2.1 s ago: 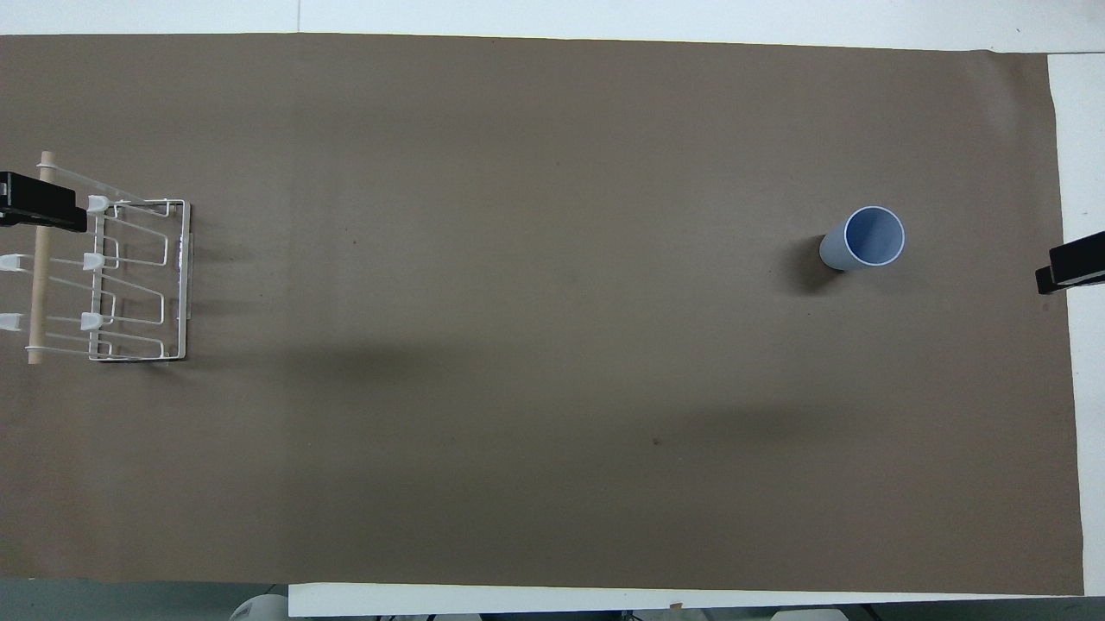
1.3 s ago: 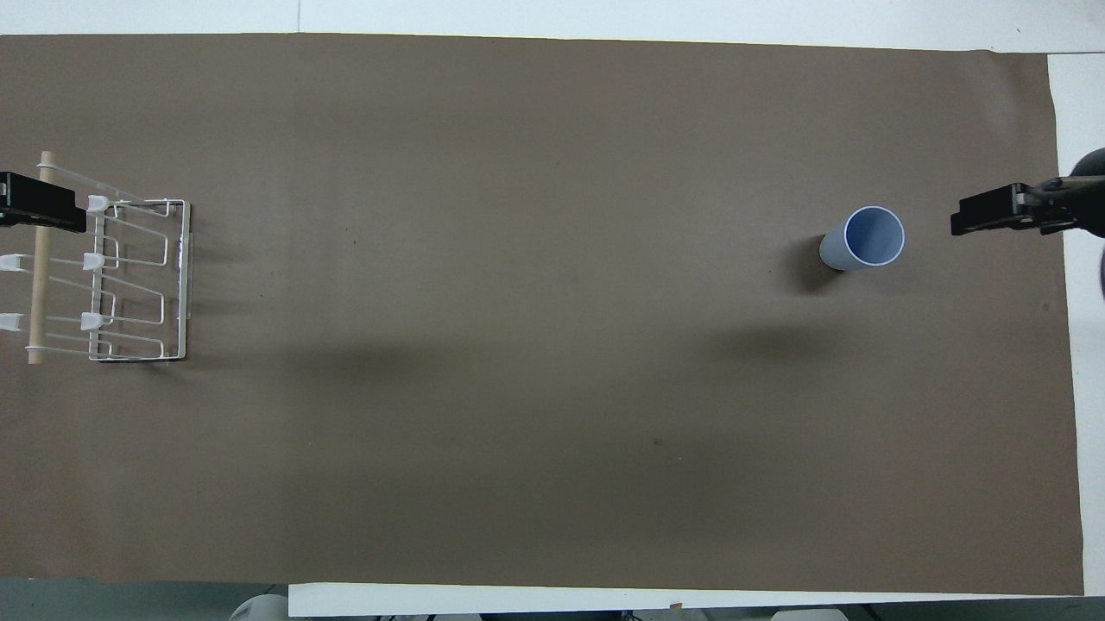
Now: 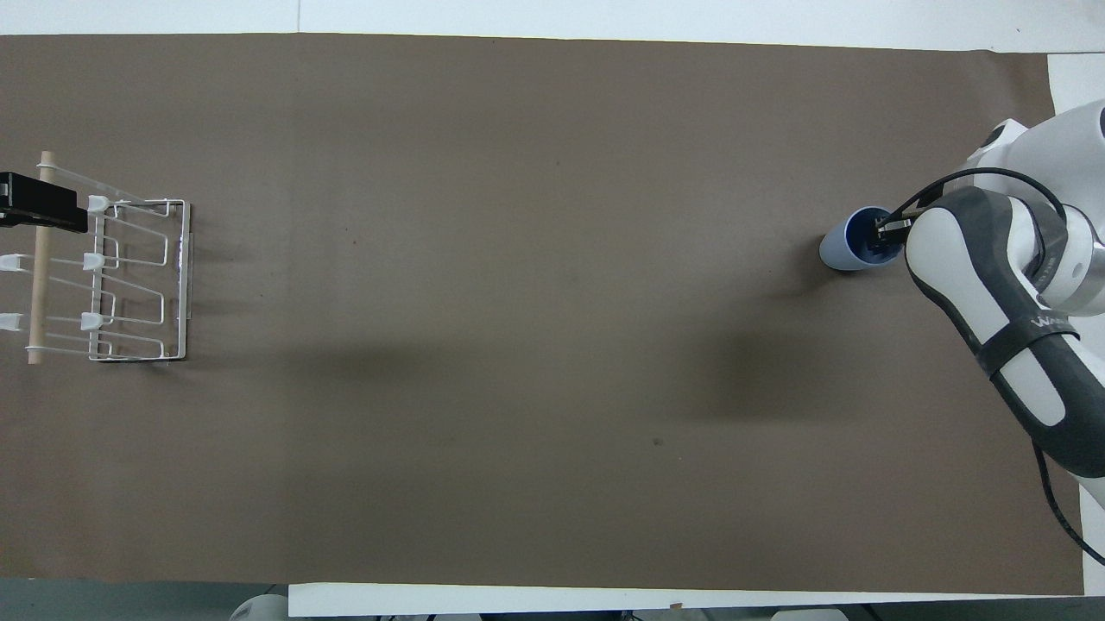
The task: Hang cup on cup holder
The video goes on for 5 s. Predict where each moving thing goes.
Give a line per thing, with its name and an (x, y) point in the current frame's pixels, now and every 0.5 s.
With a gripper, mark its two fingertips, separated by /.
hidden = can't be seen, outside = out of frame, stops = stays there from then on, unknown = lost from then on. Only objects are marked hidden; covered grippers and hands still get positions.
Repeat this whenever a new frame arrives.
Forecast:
blue plastic cup: (863, 238) (861, 227) (682, 219) (482, 217) (374, 236) stops
robot's left gripper: (74, 220)/outside (70, 221)/outside (66, 225)/outside (51, 235)/outside (124, 260)/(44, 298) (239, 187)/(209, 273) (318, 191)/(312, 282) (325, 187)/(330, 276) (349, 207)/(351, 293) (364, 211)/(367, 289) (367, 215)/(370, 284)
robot's right gripper: (900, 240)/(867, 244) (887, 229)/(885, 229) (724, 234)/(721, 234) (492, 237)/(490, 235) (402, 265)/(399, 262) stops

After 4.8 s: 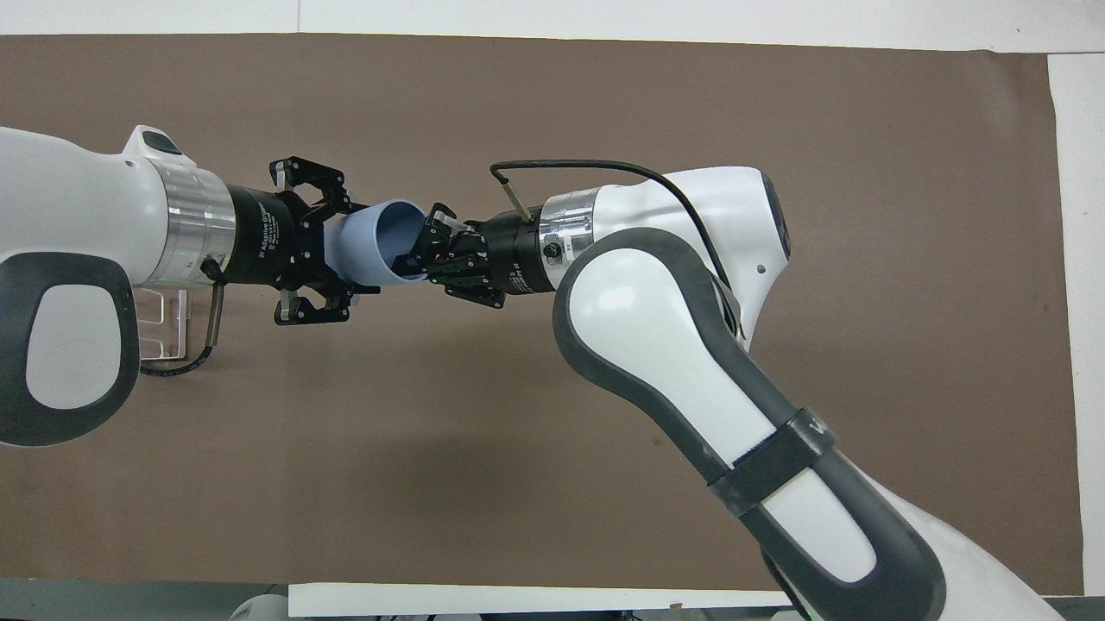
blue plastic cup: (371, 243) (372, 242) (344, 252) (230, 250) (84, 216) (14, 163) (27, 128) (39, 130) (39, 135) (47, 141) (56, 156)
robot's left gripper: (367, 215)/(370, 284) (363, 214)/(367, 283) (339, 226)/(340, 293) (215, 222)/(208, 286) (73, 180)/(45, 243) (36, 139)/outside (39, 112)/outside (73, 122)/(14, 158) (67, 124)/(10, 160) (73, 129)/(17, 165) (83, 142)/(31, 180)
robot's right gripper: (405, 270)/(403, 268) (417, 272)/(395, 250) (611, 231)/(557, 187) (840, 213)/(774, 192) (1080, 244)/(978, 233) outside/(1043, 257) outside/(1012, 268) stops

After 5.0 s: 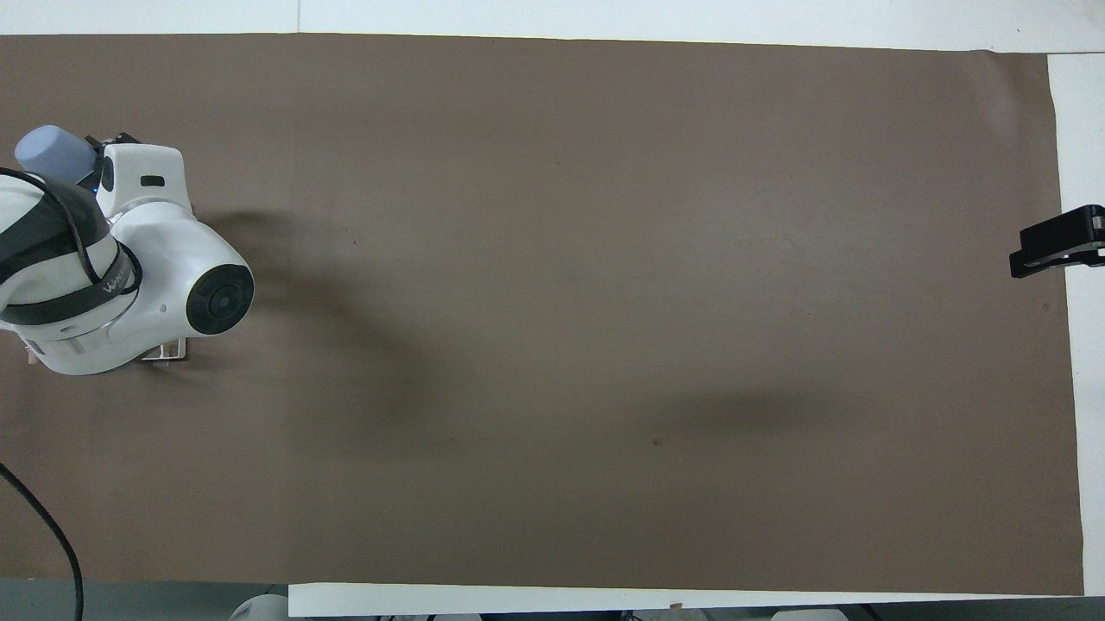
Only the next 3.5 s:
blue plastic cup: (57, 157) hidden (136, 219) stops
robot's left gripper: (83, 142)/(31, 180) (96, 145)/(35, 194) (107, 159)/(53, 214) (148, 174)/(92, 228) (136, 206)/(53, 241) (76, 230)/outside (41, 217)/outside (60, 227)/outside

